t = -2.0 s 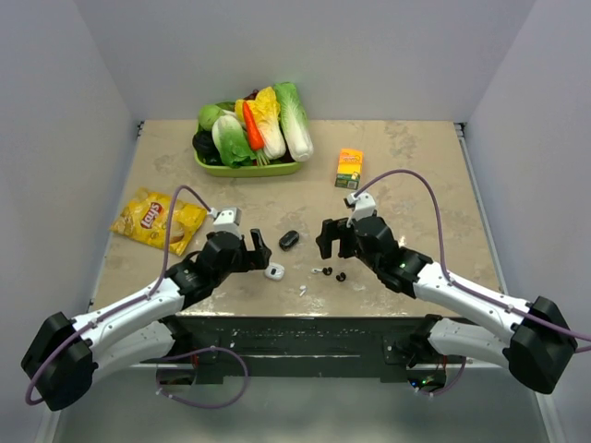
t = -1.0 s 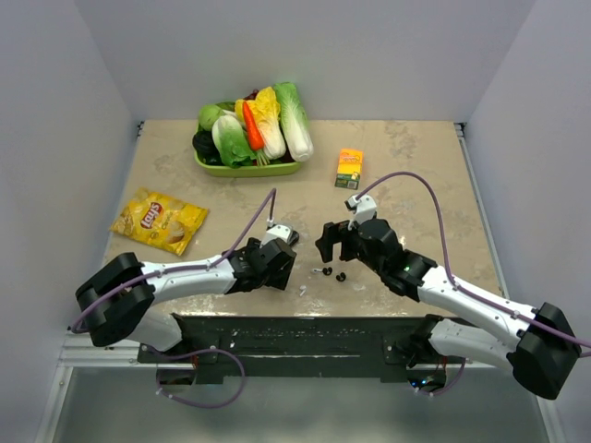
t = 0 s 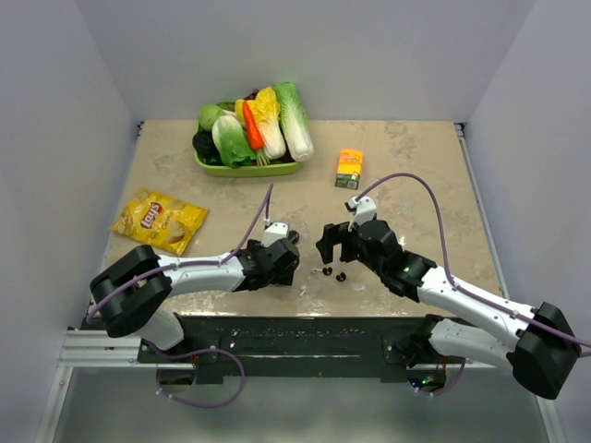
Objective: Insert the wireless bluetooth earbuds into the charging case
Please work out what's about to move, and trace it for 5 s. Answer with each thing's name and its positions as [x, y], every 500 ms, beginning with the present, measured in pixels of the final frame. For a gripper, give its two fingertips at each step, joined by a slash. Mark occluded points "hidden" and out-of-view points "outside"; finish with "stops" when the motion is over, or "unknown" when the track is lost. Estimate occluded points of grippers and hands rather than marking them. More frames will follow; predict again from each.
white charging case: hidden hidden hidden [277, 256] [288, 259] [291, 256] stops
robot's left gripper: [259, 268]/[286, 273] [263, 267]/[284, 270] [263, 262]/[281, 266] [270, 244]/[286, 257] [287, 247]/[299, 265] [292, 242]/[304, 261] [291, 241]/[303, 260] stops
robot's right gripper: [318, 243]/[346, 234] [318, 243]/[346, 234] [315, 233]/[344, 226] [302, 232]/[329, 220] [292, 243]/[317, 229] [286, 253]/[308, 239] [289, 249]/[311, 236] [290, 247]/[312, 235] [296, 242]/[319, 231] [293, 244]/[307, 236] [293, 241]/[301, 237]

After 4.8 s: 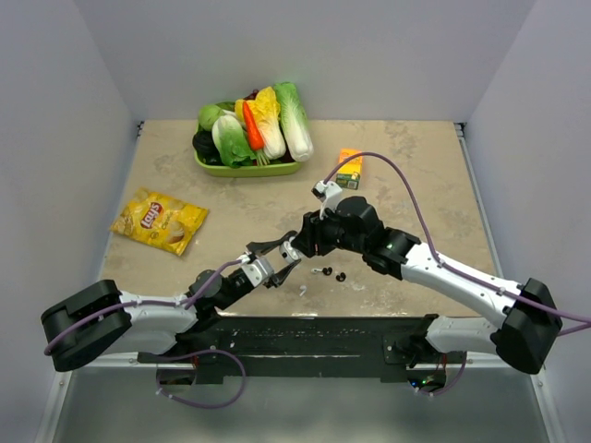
white charging case: [291, 251] [292, 253] [291, 256] [290, 257] [290, 258] [289, 260] [290, 262] [290, 262] [291, 262] [301, 250] [306, 243]
robot's left gripper: [288, 240]/[301, 258] [287, 241]/[299, 260] [287, 243]/[300, 262] [286, 246]/[298, 264] [286, 248]/[298, 266] [285, 250]/[297, 268] [285, 249]/[297, 268] [286, 250]/[298, 268] [286, 250]/[298, 269] [291, 246]/[304, 266] [278, 232]/[301, 261]
robot's right gripper: [292, 242]/[303, 237] [294, 240]/[298, 238] [291, 242]/[301, 237] [293, 243]/[303, 238] [291, 244]/[306, 237] [292, 247]/[309, 240] [288, 250]/[302, 244] [290, 250]/[299, 246] [294, 251]/[294, 250] [302, 245]/[302, 245] [317, 229]/[317, 229]

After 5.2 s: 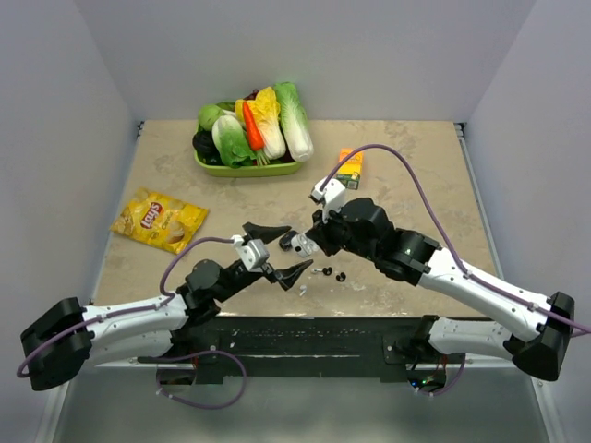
white charging case: [304, 245] [304, 246] [305, 248] [305, 249] [305, 250] [304, 250] [301, 249] [289, 246] [277, 246] [273, 244] [271, 244]
robot's left gripper: [291, 228]/[311, 259] [304, 239]/[313, 273] [312, 245]/[316, 271] [309, 243]/[312, 266] [311, 243]/[312, 264] [312, 248]/[312, 262] [309, 249]/[310, 260] [297, 252]/[300, 262] [279, 246]/[284, 255] [274, 242]/[280, 251] [275, 243]/[281, 251]
robot's right gripper: [310, 231]/[310, 231] [311, 228]/[311, 228] [309, 232]/[309, 232] [308, 233]/[308, 233] [308, 234]/[308, 233] [308, 234]/[309, 234] [303, 235]/[319, 218] [331, 241]/[345, 237] [305, 269]/[317, 262] stops

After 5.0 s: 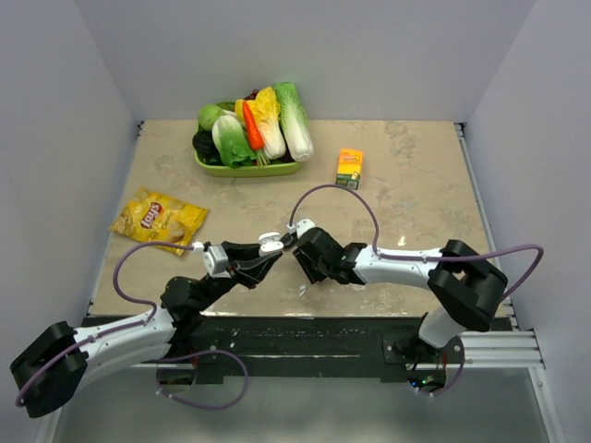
white earbud: hidden hidden hidden hidden hidden [323, 234] [321, 232] [319, 227] [317, 222] [315, 218] [315, 216]
robot's right gripper: [308, 272]/[315, 266] [309, 270]/[312, 268] [316, 256]/[318, 255] [325, 234]/[330, 235] [320, 231]/[336, 231] [333, 237]/[334, 237] [326, 236]/[326, 236] [323, 228]/[324, 228] [322, 222]/[325, 222] [321, 215]/[325, 215] [327, 215]/[338, 216]

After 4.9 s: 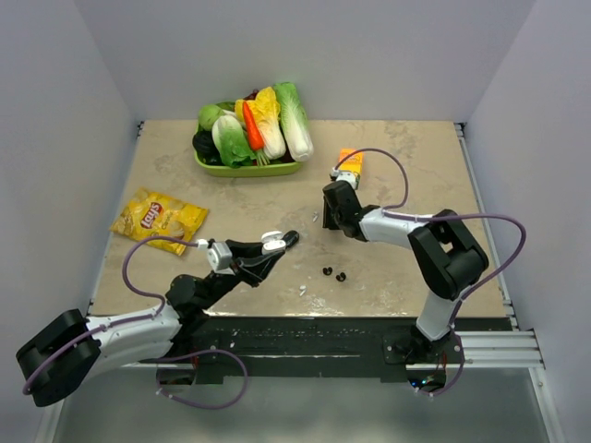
white charging case: [272, 243] [270, 236] [273, 239] [270, 237] [270, 237] [270, 237] [272, 238] [272, 238] [274, 240] [286, 237] [314, 218]
white earbud: [315, 216] [315, 216] [315, 216] hidden [317, 218] hidden hidden hidden hidden hidden [327, 178]
robot's left gripper: [278, 242]/[284, 250] [275, 237]/[281, 242] [279, 241]/[284, 248] [276, 238]/[281, 244] [275, 237]/[281, 243] [275, 237]/[281, 243] [277, 239]/[282, 245] [277, 239]/[283, 245] [278, 240]/[284, 246] [287, 238]/[294, 245] [317, 223]/[323, 231]
robot's right gripper: [327, 218]/[335, 218] [328, 214]/[339, 215] [321, 218]/[334, 219] [313, 213]/[326, 214] [314, 211]/[323, 212] [314, 212]/[323, 213] [317, 213]/[322, 213] [322, 218]/[326, 218] [324, 201]/[328, 200] [334, 184]/[337, 183] [329, 179]/[332, 177]

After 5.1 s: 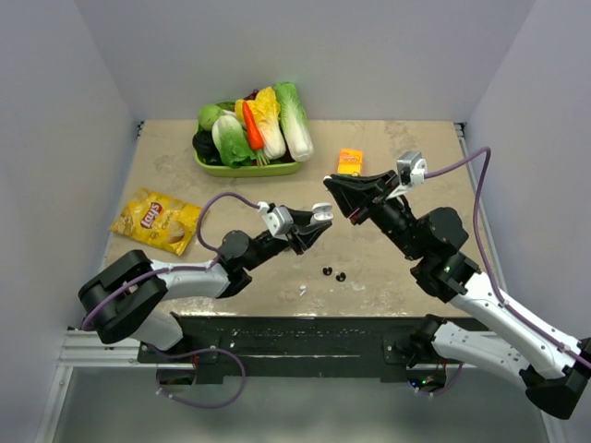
white charging case: [321, 213] [326, 205] [324, 199] [319, 190] [315, 185] stops
white earbud: [327, 178] [324, 186] [326, 190] [328, 188] [319, 186] hidden hidden hidden hidden hidden hidden
robot's left gripper: [325, 214]/[331, 222] [334, 203]/[339, 212] [334, 198]/[340, 208] [326, 189]/[332, 200] [321, 183]/[328, 192] stops
robot's right gripper: [327, 178]/[330, 175] [324, 185]/[327, 182] [330, 190]/[333, 187] [327, 187]/[330, 184] [319, 185]/[321, 182] [312, 181]/[314, 179] [312, 177]/[314, 175] [311, 177]/[313, 174] [311, 180]/[314, 177] [313, 183]/[316, 181] [314, 184]/[316, 182]

